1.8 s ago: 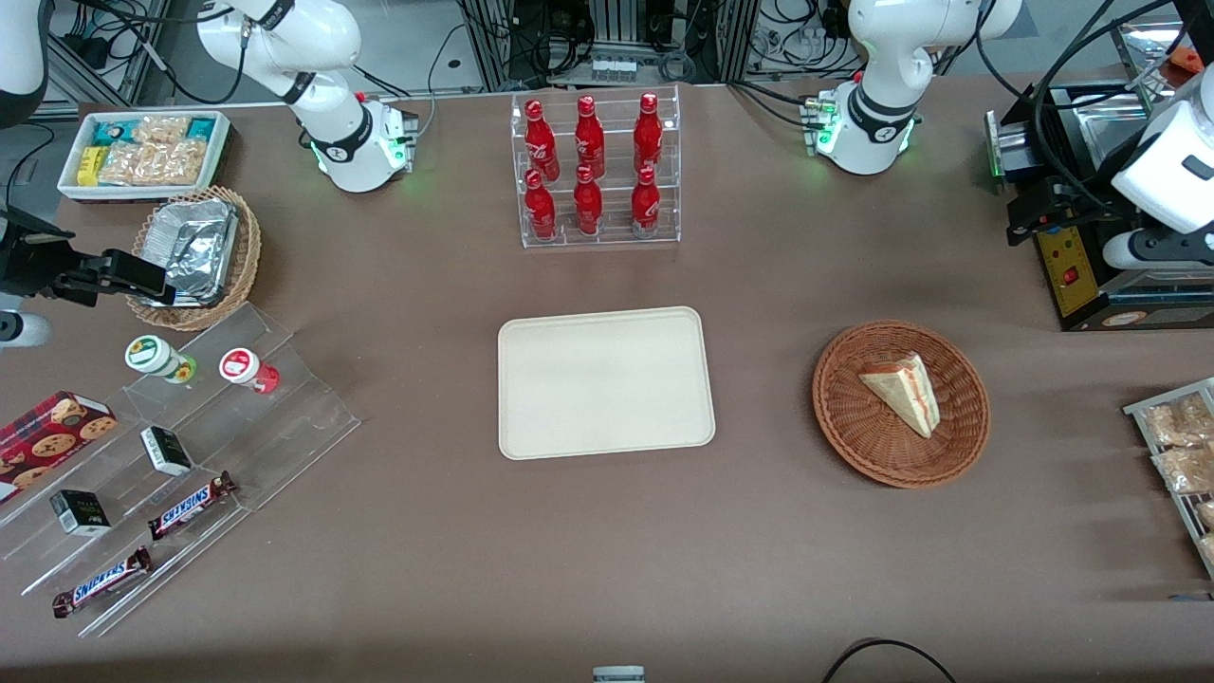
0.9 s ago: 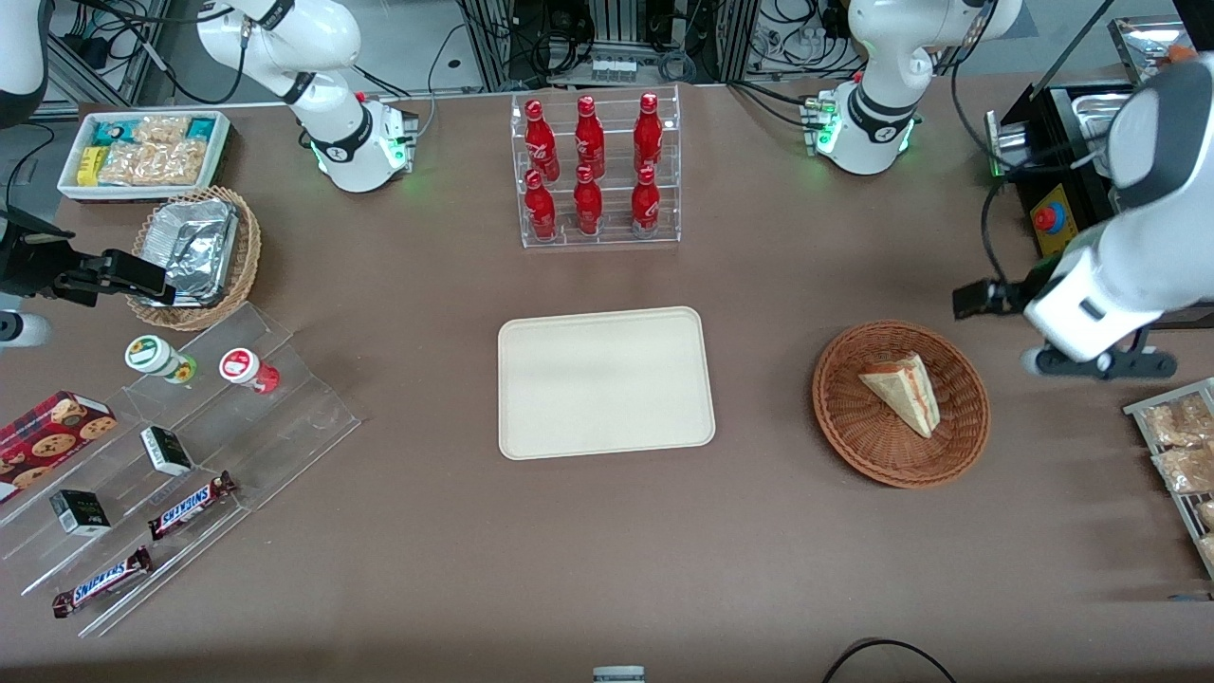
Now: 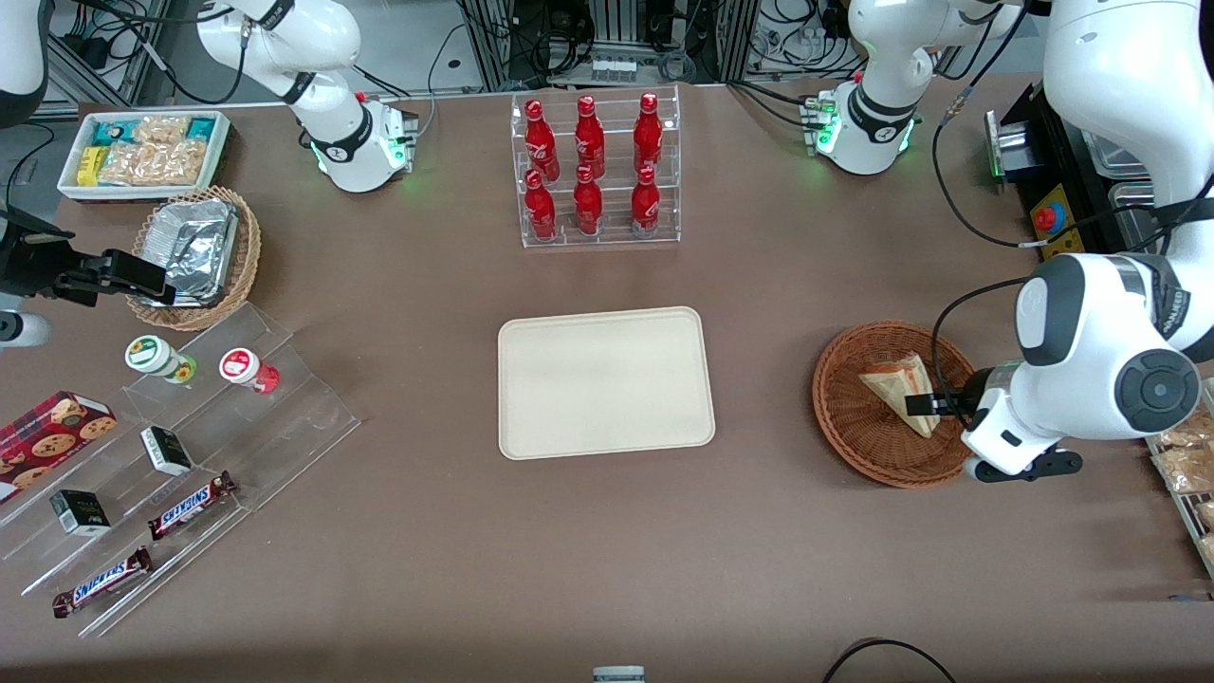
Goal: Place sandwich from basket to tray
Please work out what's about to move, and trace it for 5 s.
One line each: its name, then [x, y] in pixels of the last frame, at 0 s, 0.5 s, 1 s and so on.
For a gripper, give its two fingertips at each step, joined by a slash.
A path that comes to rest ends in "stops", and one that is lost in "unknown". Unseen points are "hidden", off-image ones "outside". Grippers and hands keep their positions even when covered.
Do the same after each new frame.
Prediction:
triangular sandwich: [905, 391] [905, 391] [905, 391] [905, 391] [905, 391] [905, 391] [906, 392] [896, 398] [826, 397] [754, 393] [677, 383]
gripper: [913, 404]/[972, 396] [911, 403]/[967, 385] [910, 397]/[960, 372] [907, 388]/[950, 361] [901, 383]/[941, 353] [889, 389]/[924, 361] [897, 381]/[911, 369] [913, 384]/[920, 380] [850, 381]/[859, 379] [742, 371]/[751, 369] [655, 364]/[664, 363]

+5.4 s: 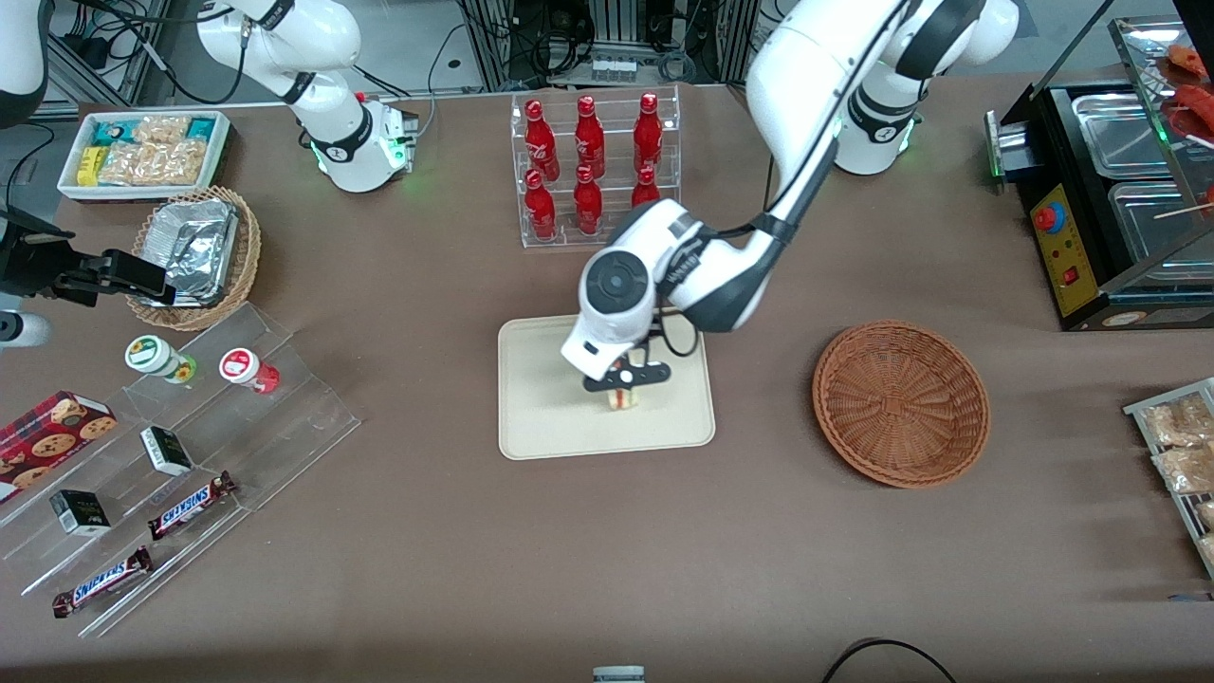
gripper: [613, 344]/[622, 343] [601, 345]/[609, 343] [608, 352]/[616, 351] [608, 356]/[617, 354] [597, 360]/[630, 353] [586, 362]/[635, 351] [585, 364]/[637, 353] [609, 363]/[668, 357] [705, 357]/[770, 356] [798, 367]/[865, 372] [902, 340]/[971, 351]

